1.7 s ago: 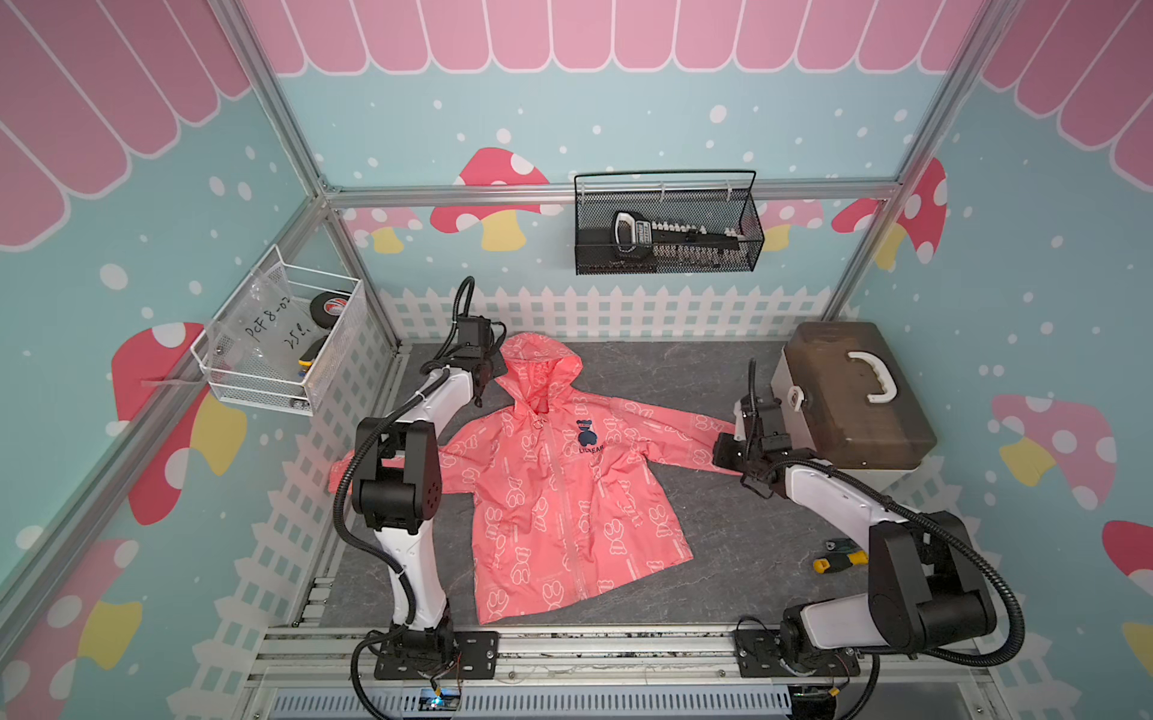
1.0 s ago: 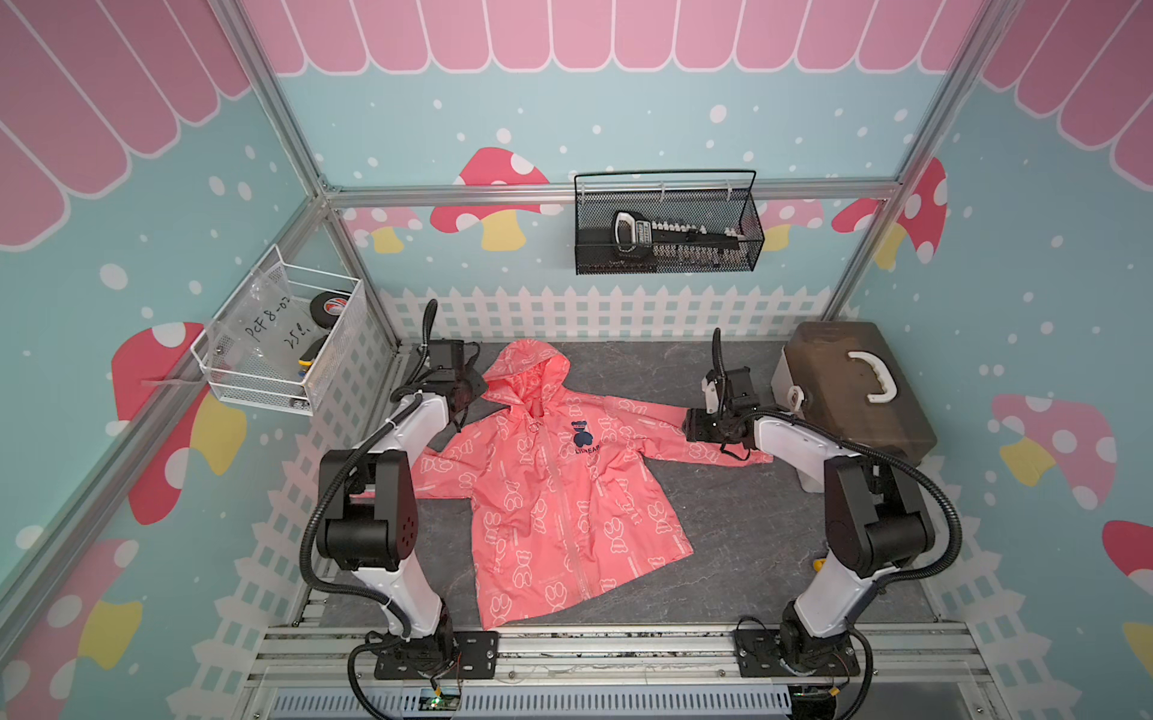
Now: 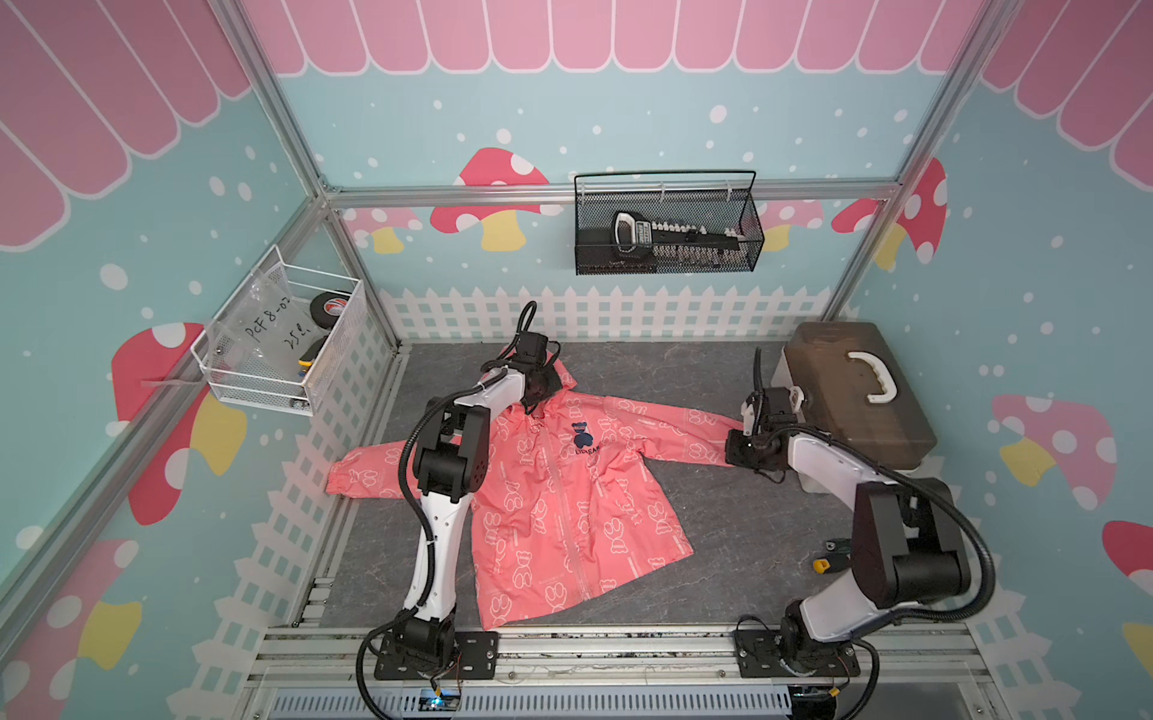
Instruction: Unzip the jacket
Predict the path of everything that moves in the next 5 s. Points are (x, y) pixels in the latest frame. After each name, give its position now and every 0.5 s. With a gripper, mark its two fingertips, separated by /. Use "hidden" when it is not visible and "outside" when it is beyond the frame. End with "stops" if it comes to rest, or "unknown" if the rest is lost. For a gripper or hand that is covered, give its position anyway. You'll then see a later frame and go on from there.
robot's left gripper: (551, 388)/(551, 388) (601, 406)/(601, 406) (528, 355)/(558, 346) (530, 411)/(557, 402) (535, 412)/(559, 404) (534, 392)/(552, 386) (532, 366)/(550, 361) (524, 373)/(546, 368) (515, 387)/(542, 382) stops
robot's right gripper: (730, 454)/(734, 455) (756, 425)/(779, 427) (712, 432)/(736, 434) (680, 428)/(703, 428) (669, 427)/(689, 427) (634, 413)/(657, 410) (597, 399)/(621, 396) (600, 407)/(626, 403) (606, 396)/(631, 392) (606, 394)/(620, 391) (611, 384)/(612, 384)

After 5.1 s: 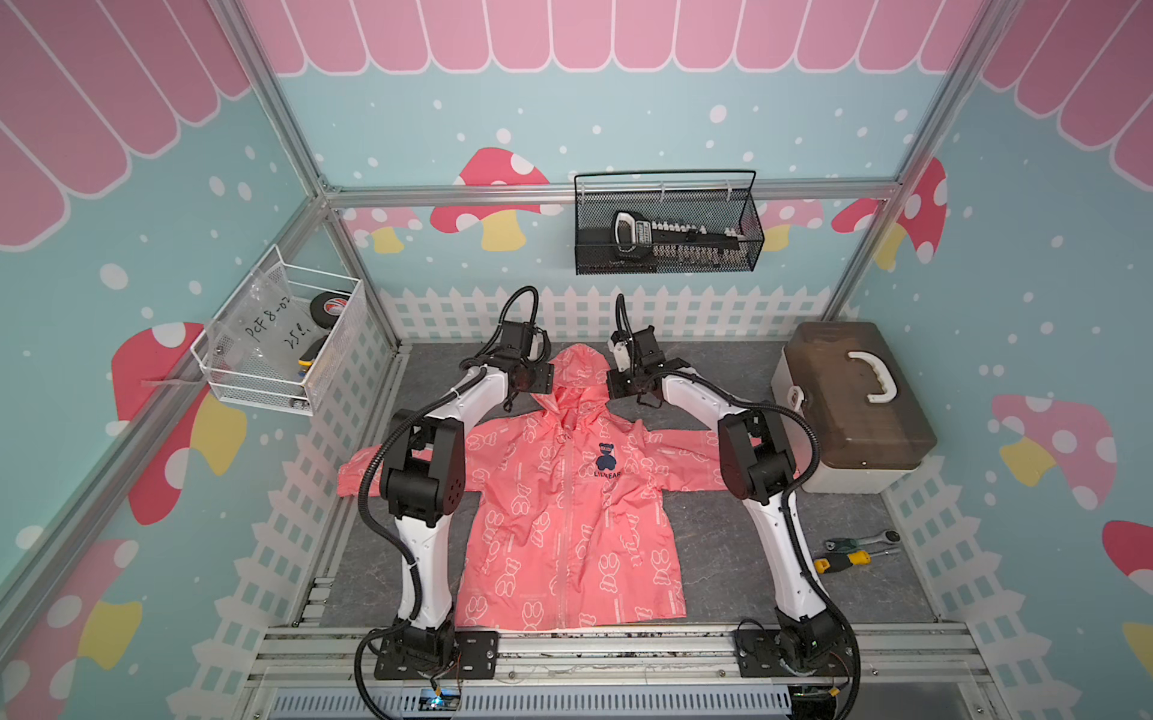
robot's left gripper: (522, 375)/(550, 379) (535, 383)/(562, 389) (531, 374)/(559, 382) (538, 379)/(565, 388) (531, 371)/(559, 379) (534, 359)/(558, 366) (528, 334)/(528, 334) (526, 329)/(529, 330) (493, 357)/(506, 355) (498, 366)/(518, 360) (523, 351)/(533, 346)
robot's right gripper: (610, 383)/(611, 383) (605, 363)/(606, 362) (601, 363)/(602, 362) (601, 355)/(602, 355) (601, 356)/(602, 356) (602, 353)/(603, 352) (605, 365)/(606, 365) (604, 367)/(606, 366) (597, 389)/(606, 386) (603, 385)/(625, 381) (611, 378)/(613, 378)

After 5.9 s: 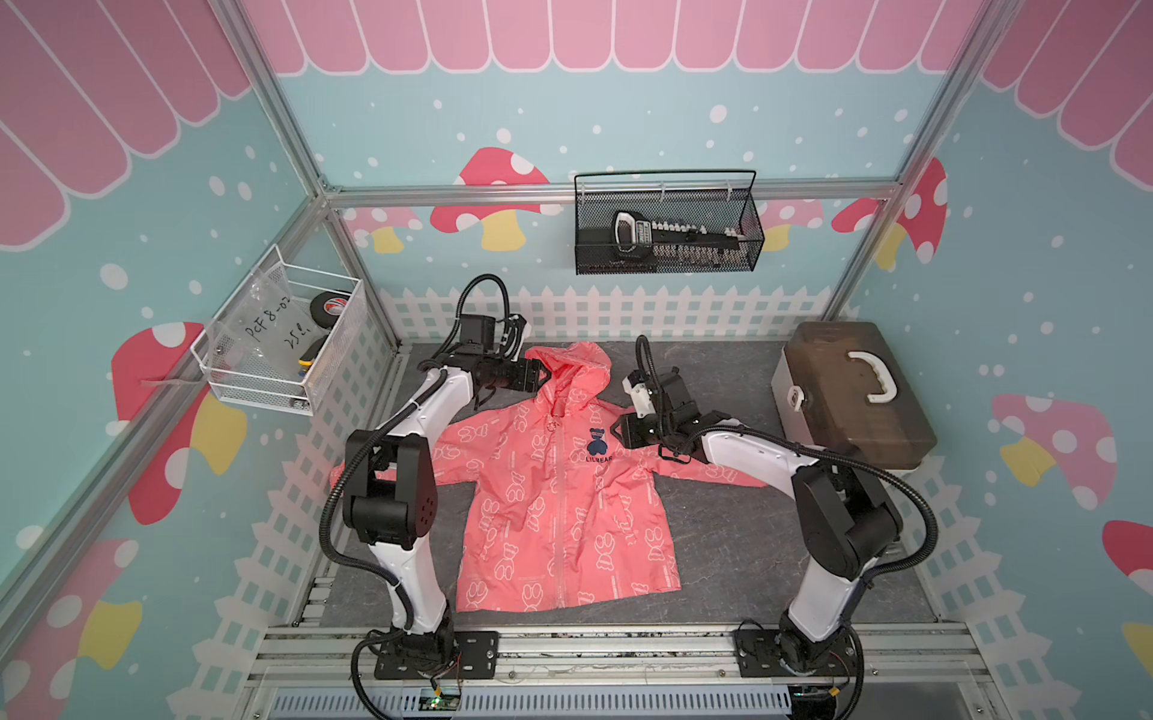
robot's left gripper: (526, 371)/(550, 376) (530, 400)/(554, 399) (535, 410)/(556, 403) (534, 368)/(552, 394) (568, 407)/(565, 430) (540, 400)/(537, 420) (551, 403)/(547, 422) (553, 412)/(551, 424) (551, 422)/(550, 426) (554, 412)/(554, 412) (564, 407)/(564, 407)
robot's right gripper: (611, 430)/(625, 427) (615, 424)/(630, 416) (609, 425)/(623, 415) (620, 431)/(635, 417) (643, 442)/(659, 425) (642, 447)/(657, 430) (645, 452)/(660, 435) (644, 457)/(660, 440) (646, 457)/(661, 441) (634, 444)/(651, 432) (586, 435)/(602, 429)

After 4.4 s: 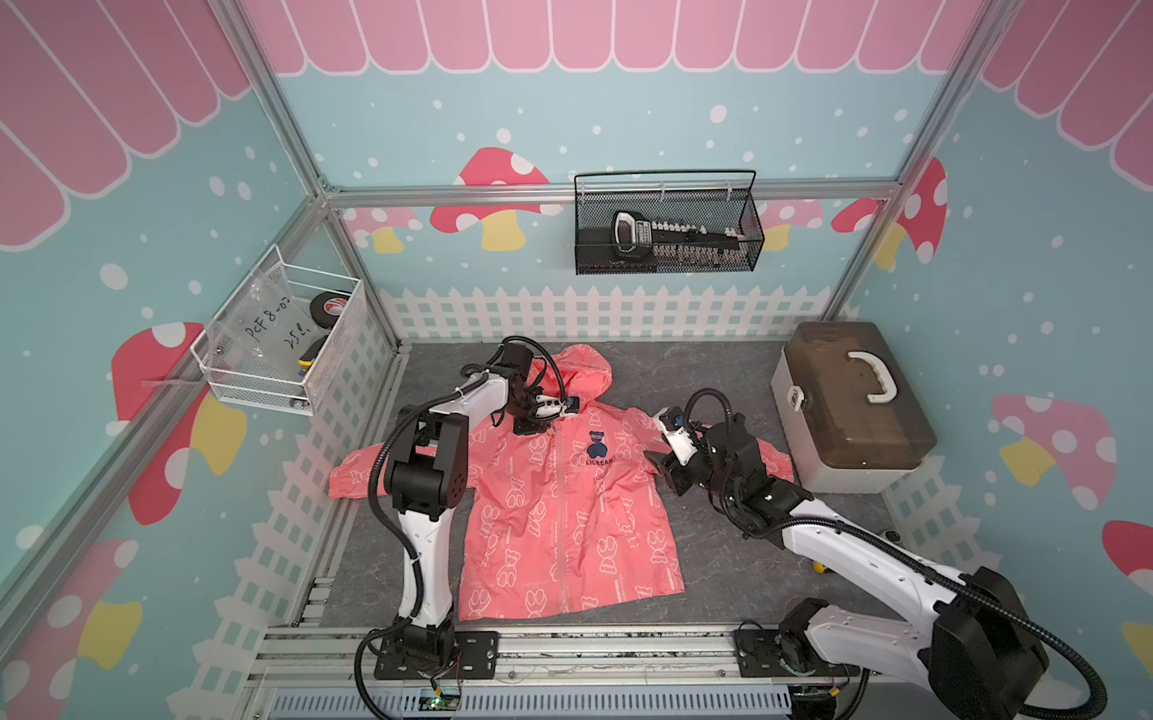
robot's left gripper: (549, 424)/(549, 424) (563, 404)/(563, 404) (564, 415)/(564, 415) (566, 415)/(566, 416) (566, 416)/(566, 416) (567, 416)/(567, 417) (564, 412)/(564, 412) (558, 399)/(558, 400) (556, 387)/(556, 387) (562, 389)/(562, 390) (565, 390)/(565, 391)
robot's right gripper: (645, 453)/(661, 439) (597, 435)/(613, 428) (561, 427)/(575, 426) (564, 425)/(574, 425) (569, 426)/(570, 426) (576, 433)/(577, 433) (565, 444)/(566, 444) (563, 488)/(564, 487) (566, 529)/(579, 523) (567, 434)/(590, 431) (555, 438)/(574, 436)

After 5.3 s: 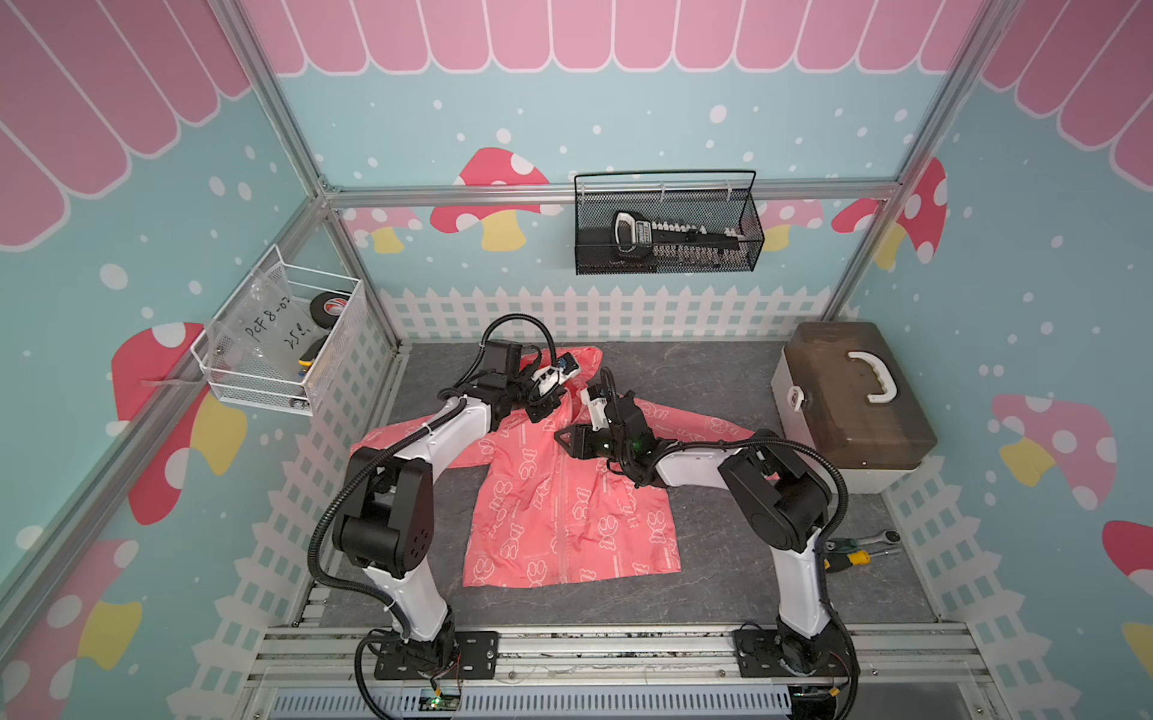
robot's right gripper: (555, 434)/(571, 433) (565, 426)/(572, 426) (564, 427)/(567, 427) (564, 431)/(569, 431) (565, 435)/(569, 435) (566, 441)/(569, 441) (568, 443)/(569, 443) (569, 447)/(570, 447) (564, 482)/(564, 482) (557, 551)/(558, 551) (566, 596)/(567, 596)

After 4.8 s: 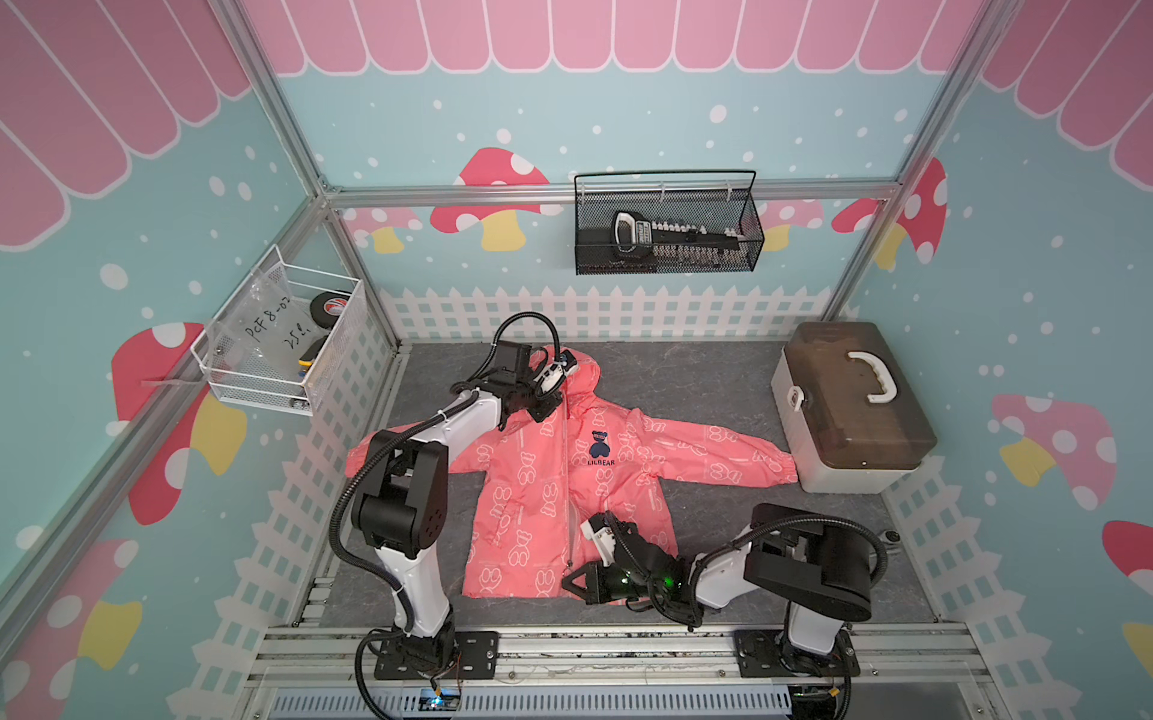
robot's left gripper: (558, 393)/(558, 393) (561, 393)/(561, 393) (559, 387)/(562, 391) (532, 357)/(562, 389) (497, 403)/(538, 402) (513, 486)/(526, 482) (510, 519)/(538, 510) (502, 568)/(527, 551) (504, 574)/(529, 557) (500, 570)/(525, 553) (493, 563)/(518, 548)
robot's right gripper: (563, 584)/(564, 584) (567, 607)/(568, 607) (563, 631)/(577, 627) (613, 511)/(626, 509) (642, 453)/(648, 455) (669, 432)/(672, 433) (670, 424)/(687, 428) (603, 468)/(625, 463) (572, 511)/(595, 505) (557, 513)/(567, 511) (555, 517)/(556, 516)

